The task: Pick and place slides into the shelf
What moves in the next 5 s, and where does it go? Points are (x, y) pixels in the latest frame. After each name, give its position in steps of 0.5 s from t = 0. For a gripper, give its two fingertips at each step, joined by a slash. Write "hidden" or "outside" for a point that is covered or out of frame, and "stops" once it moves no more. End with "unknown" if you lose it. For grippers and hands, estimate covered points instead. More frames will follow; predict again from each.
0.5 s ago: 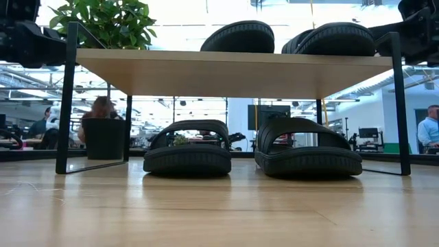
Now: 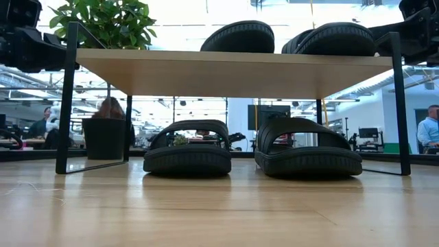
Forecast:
robot's left gripper: (79, 60)/(78, 60) (81, 45)/(78, 44) (98, 58)/(97, 58) (95, 61)/(93, 61) stops

